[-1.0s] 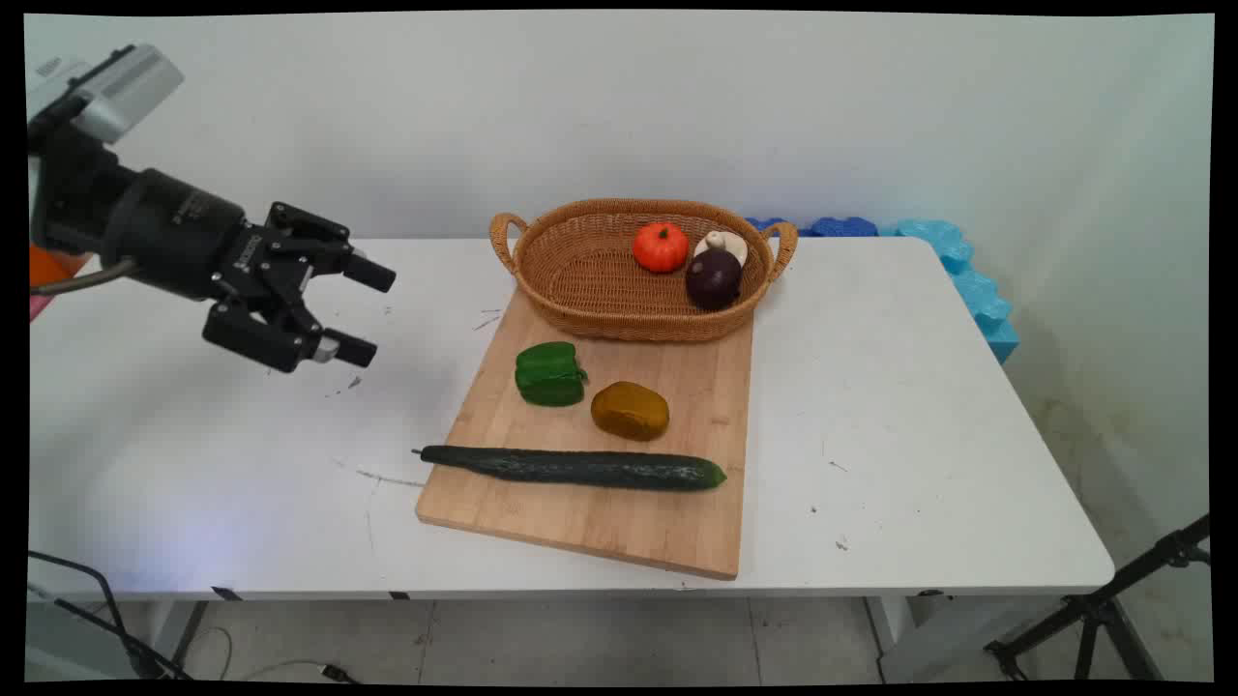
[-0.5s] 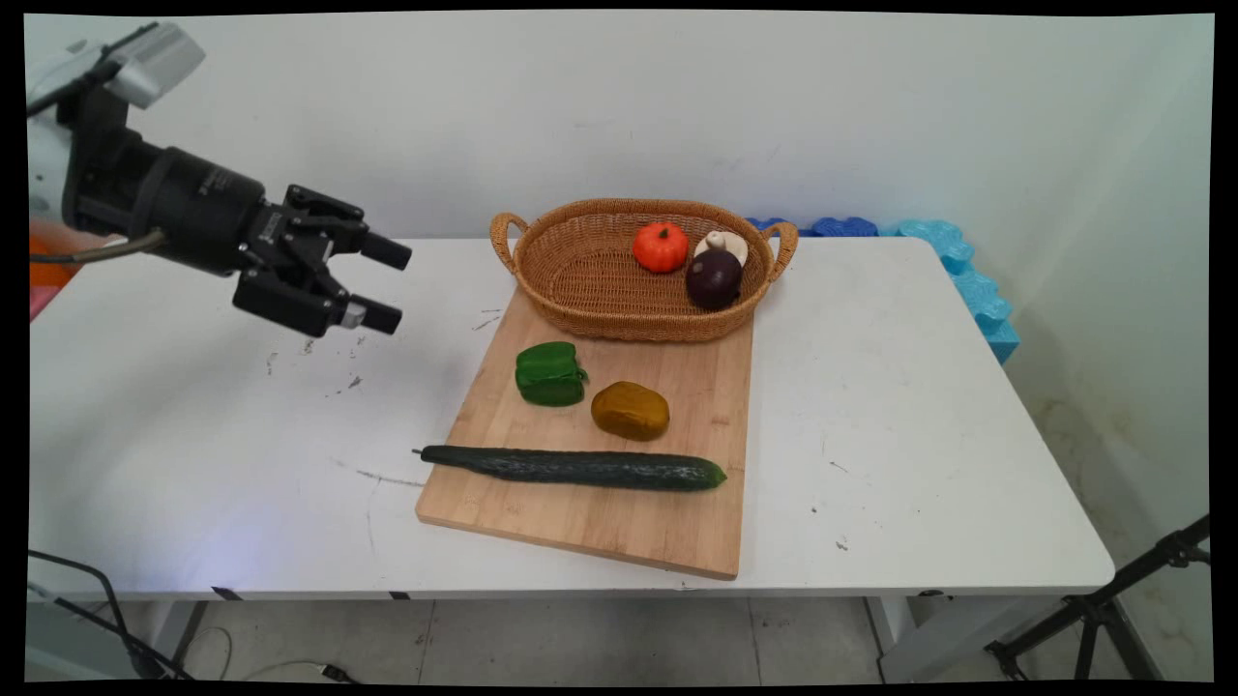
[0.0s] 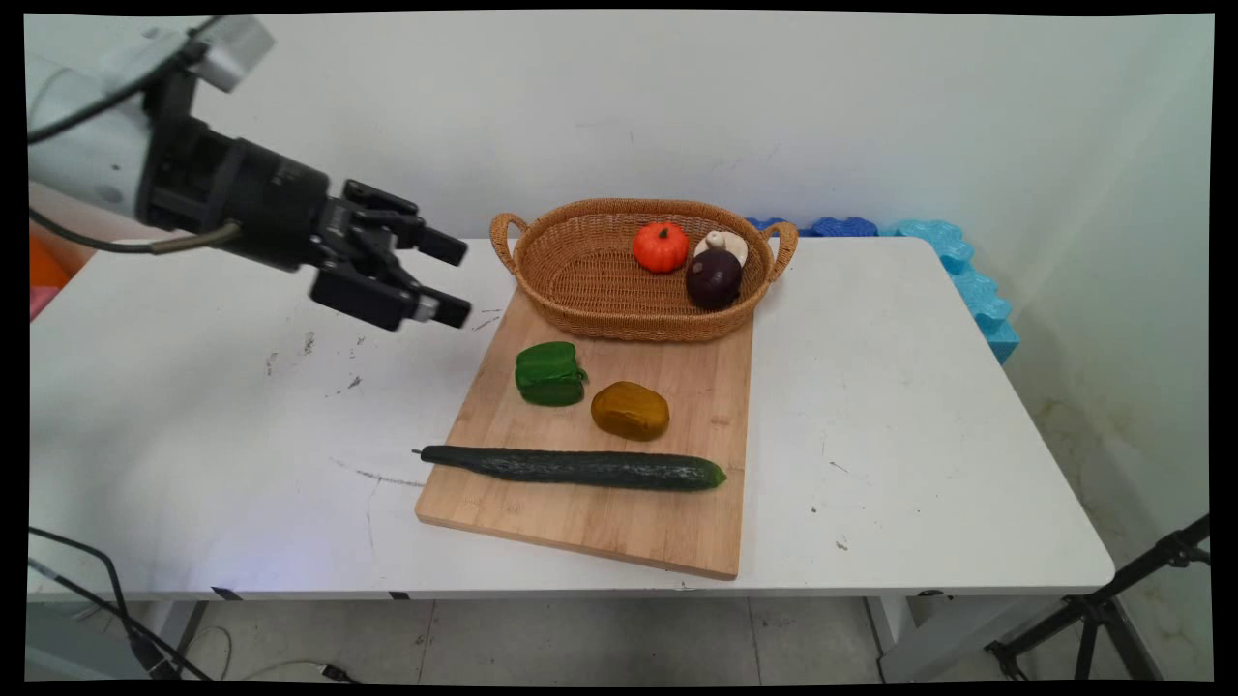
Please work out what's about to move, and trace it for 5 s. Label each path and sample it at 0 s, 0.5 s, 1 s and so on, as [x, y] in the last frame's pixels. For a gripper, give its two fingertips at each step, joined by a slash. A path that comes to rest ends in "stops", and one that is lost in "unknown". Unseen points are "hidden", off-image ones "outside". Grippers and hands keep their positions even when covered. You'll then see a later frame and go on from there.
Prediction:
long green cucumber: [575, 468] [575, 468] [575, 468] [575, 468] [575, 467] [578, 464] [580, 460] [575, 420] [560, 326] [550, 242] [556, 223]
black robot gripper: [462, 253]/[466, 315] [517, 300]/[528, 371] [528, 348]/[537, 412] [537, 395]/[543, 451] [546, 432]/[549, 479] [555, 440]/[556, 476] [560, 443]/[560, 471] [548, 403]/[547, 433] [537, 312]/[533, 341] [541, 231]/[533, 254] [558, 214]/[548, 233]

